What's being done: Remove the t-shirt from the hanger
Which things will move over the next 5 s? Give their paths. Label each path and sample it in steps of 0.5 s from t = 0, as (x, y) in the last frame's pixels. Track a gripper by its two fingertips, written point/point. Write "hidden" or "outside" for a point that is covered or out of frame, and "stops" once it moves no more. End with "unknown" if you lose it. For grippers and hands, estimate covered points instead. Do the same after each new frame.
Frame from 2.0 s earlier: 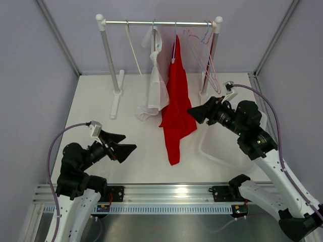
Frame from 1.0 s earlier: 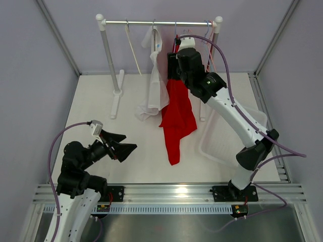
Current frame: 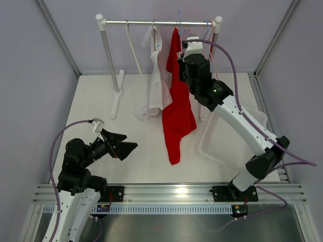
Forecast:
red t-shirt: (178, 102) (182, 118) (183, 133) (182, 132) (180, 123) (174, 109) (173, 100) (171, 95) (164, 105) (178, 118) (183, 128)
light blue wire hanger: (180, 48) (185, 78) (183, 108) (183, 106) (183, 98) (178, 85) (180, 84) (179, 91) (153, 121) (177, 137) (171, 151)
robot's left gripper: (127, 136)/(137, 143) (127, 116)/(135, 122) (173, 116)/(185, 119) (192, 109)/(197, 110) (193, 107)/(193, 107) (191, 94)/(191, 94) (190, 88)/(190, 88) (192, 110)/(192, 110) (153, 138)/(153, 139) (180, 162)/(180, 162) (170, 178)/(170, 178)
robot's right gripper: (183, 66)/(183, 66) (191, 104)/(191, 104) (189, 131)/(189, 131) (191, 134)/(191, 134) (182, 141)/(194, 135) (180, 147)/(186, 143) (181, 148)/(181, 148) (180, 141)/(180, 141) (185, 122)/(185, 122) (171, 129)/(186, 117) (179, 122)/(182, 119)

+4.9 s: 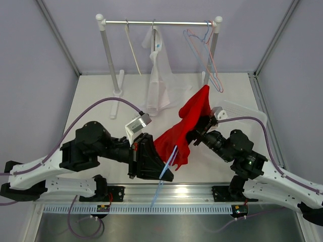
red t-shirt: (184, 129) (179, 124) (222, 80) (245, 93) (230, 111) (226, 132) (226, 139) stops
light blue wire hanger: (174, 151) (152, 149) (157, 157) (157, 149) (162, 146) (173, 132) (181, 106) (187, 87) (187, 86) (183, 87) (180, 84)
robot's left gripper: (173, 177)/(173, 178) (150, 175)/(150, 175) (156, 182)/(156, 182) (159, 173)/(159, 174) (166, 170)/(166, 170) (177, 161)/(177, 161) (196, 121)/(196, 121) (200, 97)/(200, 97) (199, 96)/(199, 96) (166, 103)/(176, 108) (115, 132)/(126, 139)
robot's right gripper: (176, 126)/(185, 117) (188, 115)/(188, 115) (247, 45)/(247, 45) (268, 50)/(268, 50) (249, 93)/(249, 93) (232, 120)/(244, 126) (213, 119)/(224, 119) (185, 132)/(194, 127) (189, 127)/(189, 127) (192, 127)/(192, 127) (190, 107)/(190, 107)

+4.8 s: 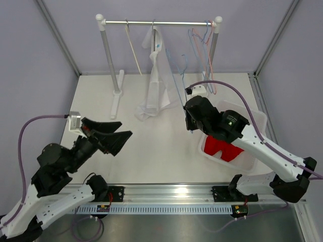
white t-shirt: (158, 82) (158, 82) (158, 82) (158, 82) (158, 82) (158, 81) (158, 78) (157, 75) (160, 83) (167, 111) (170, 125)
light blue wire hanger: (180, 88) (182, 75) (183, 61) (185, 54) stops
grey hanger with metal hook: (154, 50) (154, 50) (154, 50) (154, 50) (154, 50) (155, 49) (156, 44) (156, 40) (160, 51) (165, 88) (169, 102)
robot's left gripper: (122, 122)/(132, 131) (117, 141)/(129, 147) (116, 144)/(127, 151) (116, 144)/(128, 151) (117, 144)/(129, 151) (117, 144)/(129, 151) (117, 144)/(130, 150) (120, 144)/(133, 150) (129, 135)/(139, 142) (155, 119)/(161, 121) (175, 110)/(182, 111)
robot's right gripper: (188, 119)/(188, 119) (186, 88)/(186, 88) (185, 80)/(185, 80) (184, 87)/(193, 86) (159, 78)/(174, 75) (148, 64)/(160, 61) (159, 56)/(159, 55) (159, 57)/(160, 57) (167, 67)/(168, 67) (180, 109)/(181, 109) (178, 128)/(179, 128)

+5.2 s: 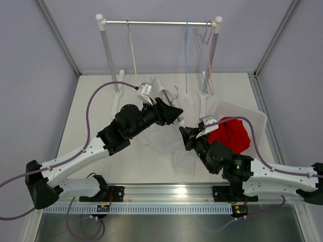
white t-shirt: (170, 127) (170, 125) (167, 120) (167, 121) (165, 117) (164, 116) (165, 116) (180, 103) (186, 102) (188, 113) (189, 116)
grey hanger with metal hook: (170, 103) (170, 101) (169, 97) (168, 99) (165, 99) (166, 101) (167, 102) (173, 99) (168, 105) (171, 116) (167, 129)
robot's left gripper: (175, 109)/(182, 109) (173, 109)/(181, 110) (173, 109)/(180, 109) (175, 110)/(178, 110) (170, 109)/(171, 110) (169, 113)/(170, 113) (170, 110)/(171, 110) (177, 109)/(177, 109) (161, 122)/(160, 123) (166, 133)/(165, 134) (165, 147)/(164, 148)
robot's right gripper: (181, 127)/(182, 127) (181, 126)/(181, 126) (179, 124)/(180, 123) (177, 126)/(178, 126) (168, 144)/(181, 136) (152, 160)/(164, 149) (153, 166)/(153, 166) (155, 163)/(155, 163) (163, 148)/(173, 143) (181, 130)/(199, 121) (176, 116)/(192, 106)

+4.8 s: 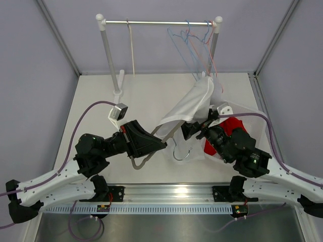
white t-shirt: (192, 115) (184, 117) (214, 69) (227, 92) (233, 114) (231, 127) (233, 127) stops
grey hanger with metal hook: (172, 126) (158, 135) (148, 149) (150, 148) (153, 146) (158, 141) (164, 130) (168, 116) (171, 105) (169, 101) (159, 101)
robot's left gripper: (166, 143)/(165, 144) (150, 154)/(149, 155) (142, 165)/(141, 166) (143, 163)/(142, 164) (150, 162)/(149, 162) (154, 154)/(154, 155) (167, 144)/(167, 144) (168, 125)/(168, 125) (177, 115)/(176, 115) (174, 113)/(173, 113) (165, 114)/(164, 114)
robot's right gripper: (178, 118)/(197, 108) (182, 100)/(182, 100) (227, 43)/(227, 43) (259, 46)/(259, 46) (244, 111)/(244, 111) (243, 136)/(243, 137) (243, 120)/(254, 132) (219, 118)/(229, 122) (179, 139)/(186, 134) (158, 142)/(166, 136) (161, 135)/(161, 135)

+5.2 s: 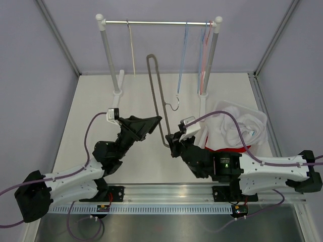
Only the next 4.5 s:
grey hanger with metal hook: (160, 101) (166, 96) (162, 73) (152, 57) (156, 38) (160, 37) (159, 37) (165, 45) (167, 50) (166, 48)
robot's left gripper: (160, 116)/(155, 118) (134, 120)/(135, 128) (107, 136)/(117, 143) (109, 139)/(121, 146) (109, 140)/(121, 147) (108, 140)/(121, 146) (107, 140)/(121, 145) (106, 139)/(120, 144) (104, 138)/(118, 143) (104, 138)/(118, 142)
robot's right gripper: (168, 135)/(168, 135) (178, 130)/(178, 130) (174, 100)/(174, 100) (165, 86)/(165, 86) (167, 66)/(167, 66) (170, 63)/(170, 63) (167, 63)/(167, 62) (165, 68)/(177, 65) (185, 81)/(201, 76) (200, 119)/(211, 111)

